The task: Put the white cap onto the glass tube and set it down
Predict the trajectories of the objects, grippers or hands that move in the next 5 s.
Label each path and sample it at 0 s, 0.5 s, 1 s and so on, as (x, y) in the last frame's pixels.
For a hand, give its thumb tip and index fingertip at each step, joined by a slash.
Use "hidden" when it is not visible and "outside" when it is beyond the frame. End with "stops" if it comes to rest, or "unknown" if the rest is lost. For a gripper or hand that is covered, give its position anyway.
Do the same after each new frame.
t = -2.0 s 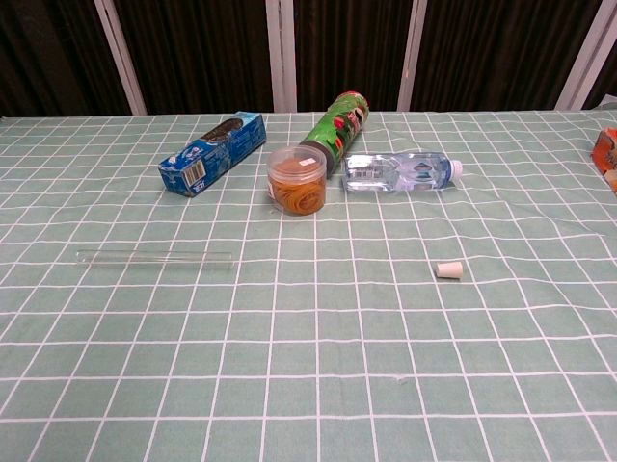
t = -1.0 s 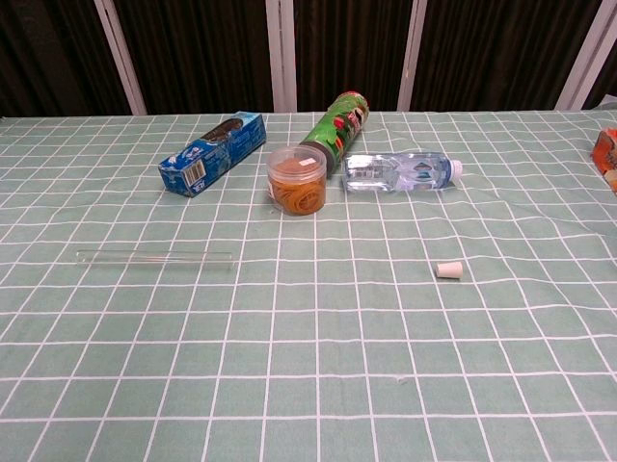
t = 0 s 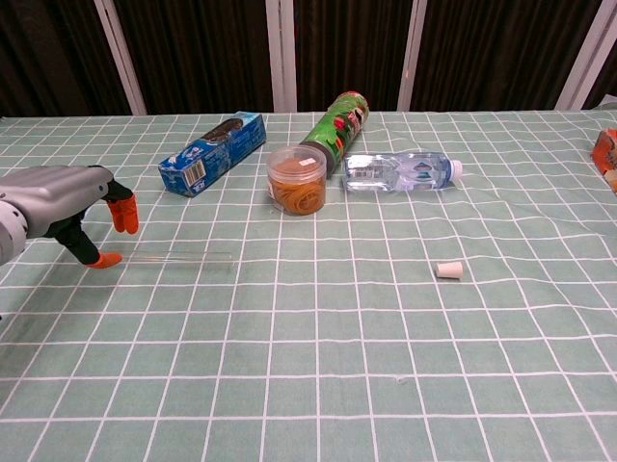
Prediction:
clear glass test tube: (154, 258) (154, 258) (154, 258) (166, 249) (179, 205) (172, 144) (152, 111) (137, 112) (134, 117) (132, 118) (129, 119)
left robot hand: (120, 258)/(132, 230) (125, 268)/(136, 244) (136, 268)/(144, 248) (146, 254)/(154, 240) (156, 214)/(165, 198) (143, 155)/(154, 139) (121, 123)/(134, 107) (109, 124)/(121, 109) (108, 128)/(120, 114) (107, 130)/(118, 115) (104, 130)/(116, 116)
right robot hand: outside outside outside outside outside outside (540, 254)/(519, 212) (493, 270)/(479, 238) (471, 277)/(461, 247) (463, 278)/(456, 252) (458, 278)/(455, 255)

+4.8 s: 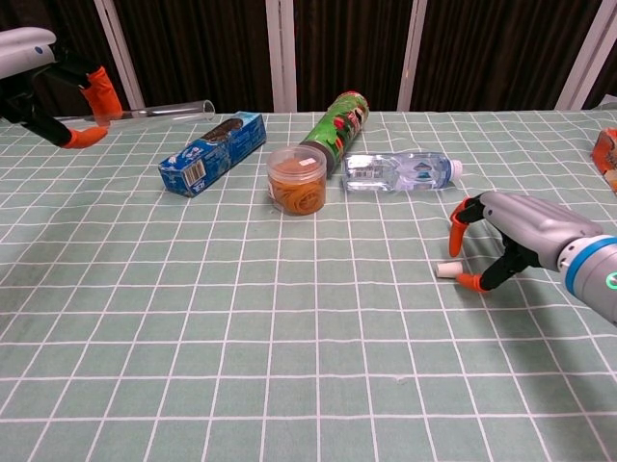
clear glass test tube: (130, 119) (126, 118) (121, 117) (122, 115) (144, 113) (202, 89) (231, 91) (257, 92) (273, 90) (283, 91) (288, 93)
white cap: (449, 270) (449, 269) (449, 269) (451, 270) (454, 240) (472, 146) (475, 85) (466, 34) (436, 23) (420, 32) (405, 38)
left robot hand: (105, 131)/(117, 116) (102, 130)/(114, 115) (97, 129)/(109, 114) (97, 127)/(109, 113) (118, 124)/(129, 110) (174, 105)/(182, 90) (205, 112)/(211, 97) (233, 116)/(237, 101) (250, 114)/(253, 100) (261, 115)/(263, 101) (267, 117)/(269, 103)
right robot hand: (458, 277)/(454, 254) (459, 279)/(456, 256) (454, 281)/(451, 259) (454, 281)/(458, 260) (457, 251)/(461, 230) (473, 158)/(481, 136) (476, 98)/(483, 73) (468, 48)/(474, 20) (440, 37)/(443, 8) (426, 45)/(426, 16) (411, 51)/(410, 22)

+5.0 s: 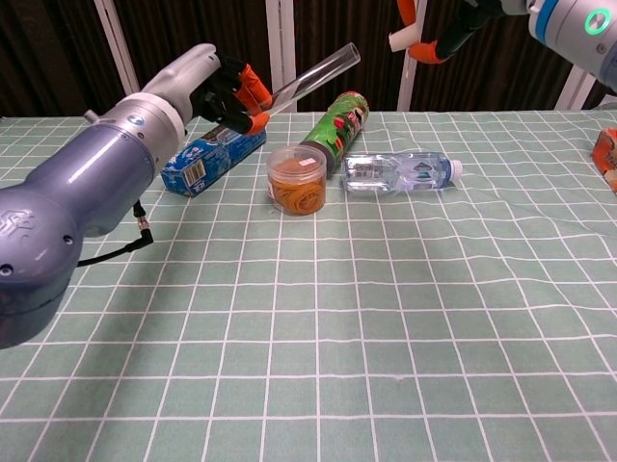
clear glass test tube: (288, 93) (295, 98) (301, 99) (307, 99) (312, 101) (322, 99) (331, 96) (337, 93) (337, 90) (325, 101) (308, 126)
white cap: (405, 38) (403, 42) (401, 45) (399, 49) (400, 51) (399, 52) (401, 52) (406, 46) (411, 45) (403, 77) (389, 137)
left robot hand: (267, 117)/(269, 103) (273, 120)/(275, 107) (279, 121)/(281, 108) (285, 121)/(287, 108) (290, 123)/(291, 109) (298, 122)/(299, 109) (308, 121)/(308, 107) (314, 117)/(315, 103) (314, 113)/(315, 100) (303, 117)/(305, 102) (286, 131)/(288, 114)
right robot hand: (411, 51)/(410, 22) (408, 55)/(408, 26) (406, 58)/(406, 30) (405, 63)/(404, 34) (405, 65)/(404, 37) (405, 65)/(403, 37) (407, 64)/(405, 36) (413, 58)/(410, 31) (419, 57)/(412, 13) (438, 61)/(427, 0) (469, 62)/(456, 0)

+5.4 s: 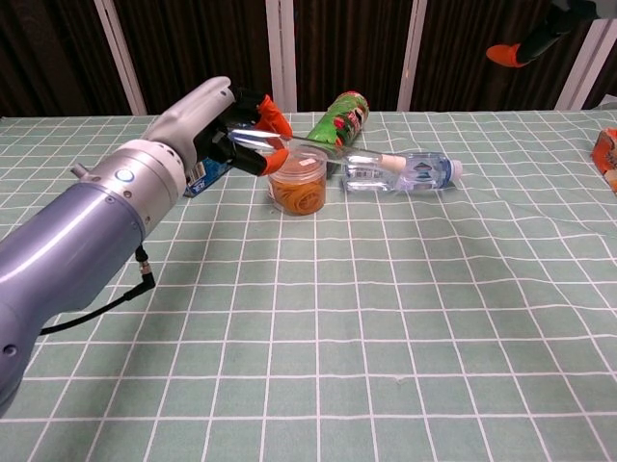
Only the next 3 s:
clear glass test tube: (311, 150) (302, 210) (298, 240) (291, 254) (285, 261) stops
white cap: (393, 164) (386, 230) (381, 257) (372, 263) (366, 265) stops
left robot hand: (286, 153)/(289, 136) (284, 214)/(288, 195) (283, 243)/(288, 226) (260, 249)/(265, 219) (209, 234)/(214, 169) (156, 210)/(163, 107) outside
right robot hand: (488, 52)/(474, 0) (513, 43)/(499, 0) (527, 37)/(513, 0) (530, 44)/(519, 0) (564, 69)/(558, 8) (612, 100)/(615, 19) outside

